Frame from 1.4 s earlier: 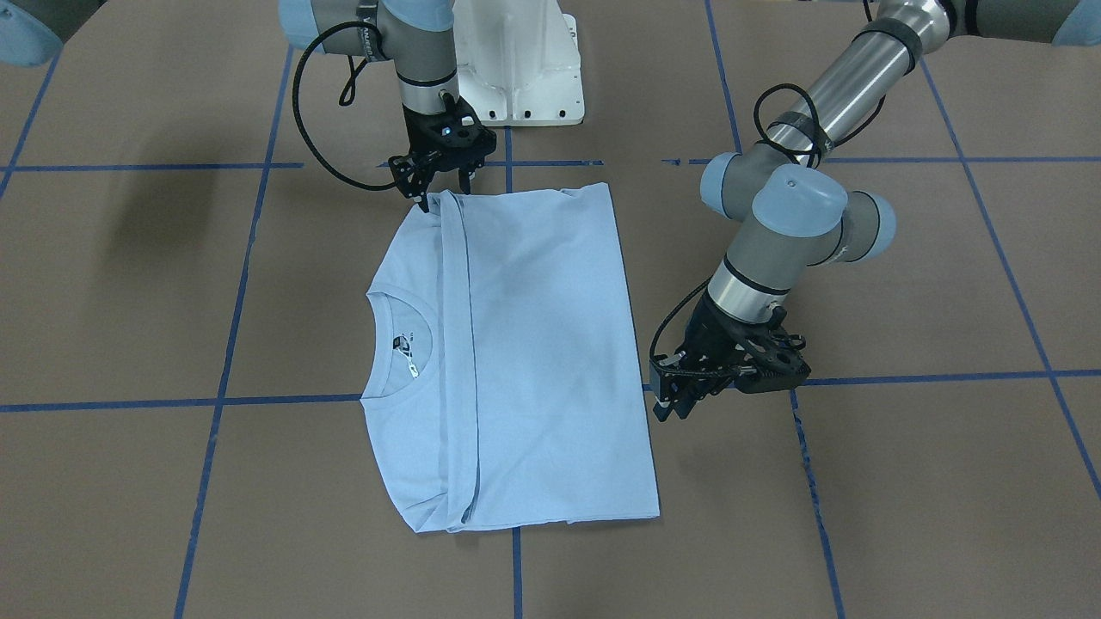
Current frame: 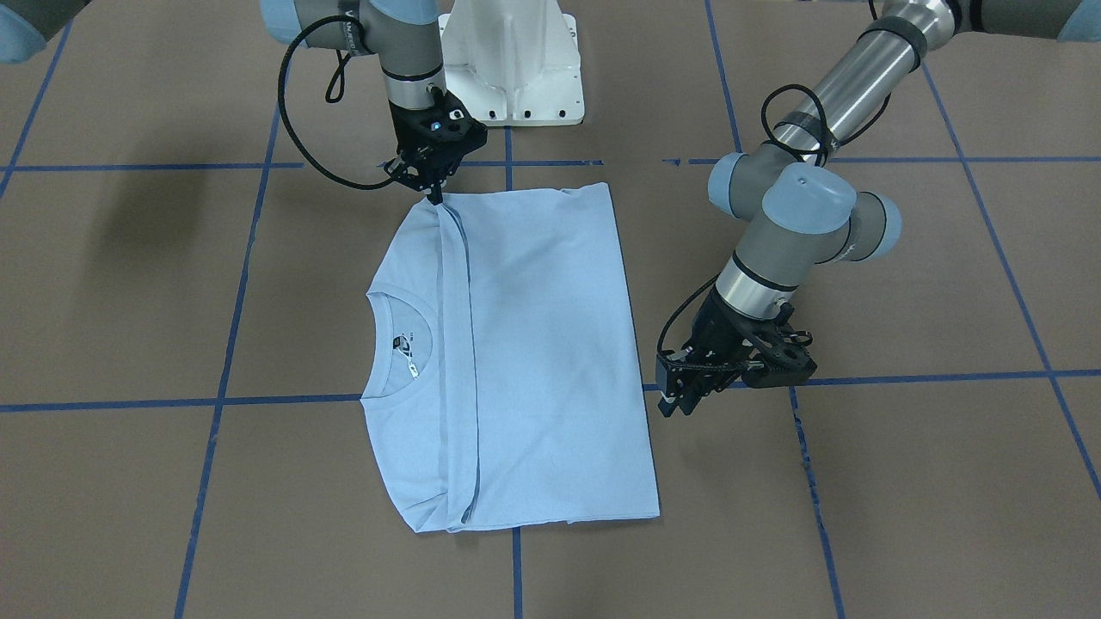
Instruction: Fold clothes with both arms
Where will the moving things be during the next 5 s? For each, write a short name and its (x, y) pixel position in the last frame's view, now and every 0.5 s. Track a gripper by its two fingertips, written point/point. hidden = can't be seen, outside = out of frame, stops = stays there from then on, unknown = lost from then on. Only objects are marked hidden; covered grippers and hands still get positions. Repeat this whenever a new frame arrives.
light blue T-shirt: (514, 363) (504, 354) (494, 345) (489, 340) stops
robot's right gripper: (436, 202)/(435, 202) (403, 204)/(402, 205) (384, 198)/(383, 198) (392, 187)/(366, 196) (414, 205)/(380, 216) (407, 225)/(385, 232) (393, 232)/(392, 232) (374, 234)/(374, 234) (364, 228)/(364, 228) (375, 222)/(364, 225) (409, 208)/(365, 207)

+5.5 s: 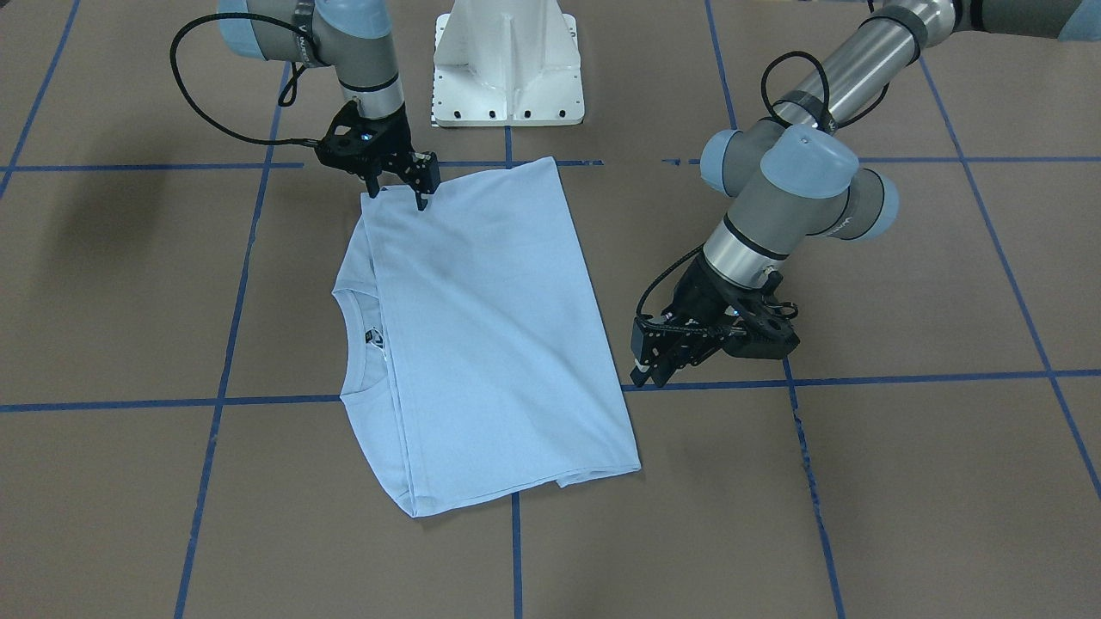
light blue T-shirt: (483, 340) (483, 340) (483, 340) (483, 340) (483, 340) (482, 338) (483, 334) (485, 328) (484, 322) stops
robot's left gripper: (655, 385)/(635, 384) (653, 380)/(633, 380) (653, 380)/(633, 380) (652, 381)/(633, 380) (652, 381)/(633, 380) (652, 381)/(633, 380) (652, 374)/(632, 373) (639, 304)/(622, 302) (612, 218)/(591, 219) (596, 181)/(574, 185) (591, 166)/(569, 171)
robot's right gripper: (422, 208)/(377, 197) (419, 211)/(375, 199) (414, 217)/(371, 203) (406, 220)/(365, 206) (399, 221)/(365, 209) (386, 216)/(380, 214) (394, 210)/(391, 209) (410, 192)/(406, 191) (416, 180)/(413, 179) stops

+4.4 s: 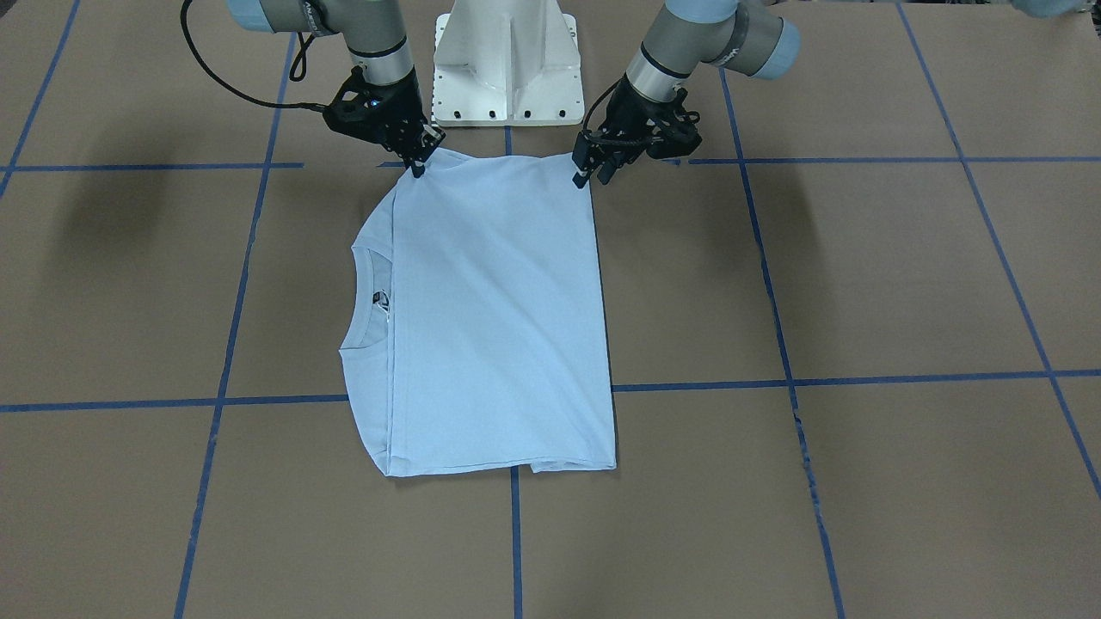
light blue T-shirt: (483, 318) (483, 318) (483, 318) (483, 318) (488, 305) (493, 292) (496, 302) (498, 333) (504, 344) stops
robot's left gripper: (598, 185)/(576, 188) (592, 168)/(570, 172) (588, 162)/(569, 166) (576, 161)/(576, 161) (562, 115)/(561, 115) (558, 93)/(558, 93) (581, 187)/(580, 187) (597, 274)/(596, 274) (641, 410)/(638, 411) (713, 450)/(671, 454) (829, 399)/(767, 386)
robot's right gripper: (419, 175)/(415, 174) (418, 175)/(415, 174) (418, 175)/(415, 174) (419, 174)/(416, 173) (423, 163)/(420, 162) (433, 145)/(429, 144) (429, 210)/(426, 209) (427, 290)/(424, 288) (435, 388)/(429, 384) (385, 463)/(332, 443) (228, 463)/(162, 451)

